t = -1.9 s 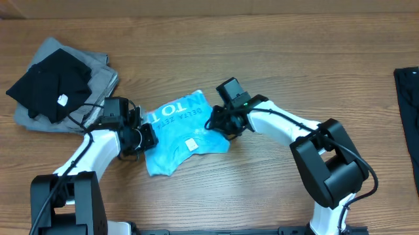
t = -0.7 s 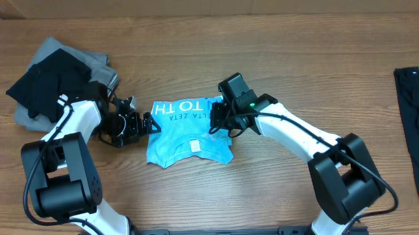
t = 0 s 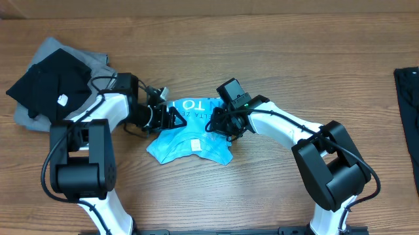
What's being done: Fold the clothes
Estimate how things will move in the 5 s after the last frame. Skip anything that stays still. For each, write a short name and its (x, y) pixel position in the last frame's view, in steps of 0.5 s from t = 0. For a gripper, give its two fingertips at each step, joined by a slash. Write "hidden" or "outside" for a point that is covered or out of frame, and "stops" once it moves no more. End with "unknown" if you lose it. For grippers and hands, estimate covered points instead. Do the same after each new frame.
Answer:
light blue printed T-shirt: (192, 131) (194, 131) (173, 119) (109, 80) (66, 68) (56, 84) stops
robot's left gripper: (174, 128)/(187, 125) (181, 130)/(182, 129) (157, 106)/(158, 106) (109, 52)/(110, 51) (46, 72)/(48, 71) (8, 113)/(20, 100) (7, 82)/(8, 82) (82, 79)/(83, 78) (76, 64)/(79, 63) (28, 86)/(28, 86) (30, 97)/(31, 97)
robot's right gripper: (213, 129)/(213, 129) (215, 131)/(216, 131) (243, 123)/(243, 123) (245, 125)/(245, 125) (247, 128)/(247, 128) (250, 134)/(250, 134) (248, 130)/(248, 131) (250, 133)/(250, 133) (250, 135)/(251, 135) (251, 135)/(251, 135) (253, 138)/(253, 138)

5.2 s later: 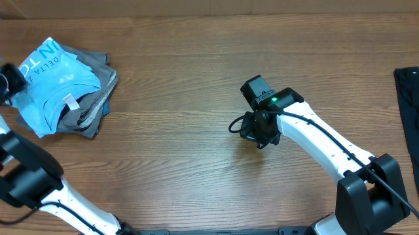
robot's left gripper: (24, 81)/(25, 80) (64, 76)/(72, 72) (66, 69)/(77, 65) (27, 89)/(71, 75) (51, 97)/(99, 94) stops
robot's right gripper: (252, 138)/(252, 138) (253, 139)/(253, 139) (255, 138)/(255, 138) (270, 87)/(278, 88) (271, 90)/(310, 88) (271, 92)/(310, 90) (287, 88)/(330, 86) (311, 104)/(351, 107) (312, 128)/(346, 132) (303, 133)/(335, 136) (303, 133)/(335, 135)

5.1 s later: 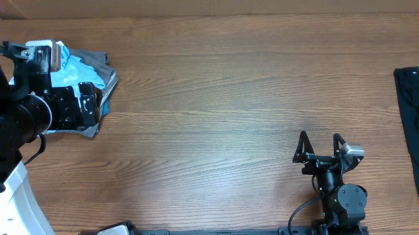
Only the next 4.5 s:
robot's left gripper: (53, 96)/(100, 92) (53, 96)/(100, 92) (82, 50)/(134, 66) (90, 109)/(140, 126) (111, 134)/(153, 147) (124, 131)/(161, 143) (127, 134)/(162, 144) stops

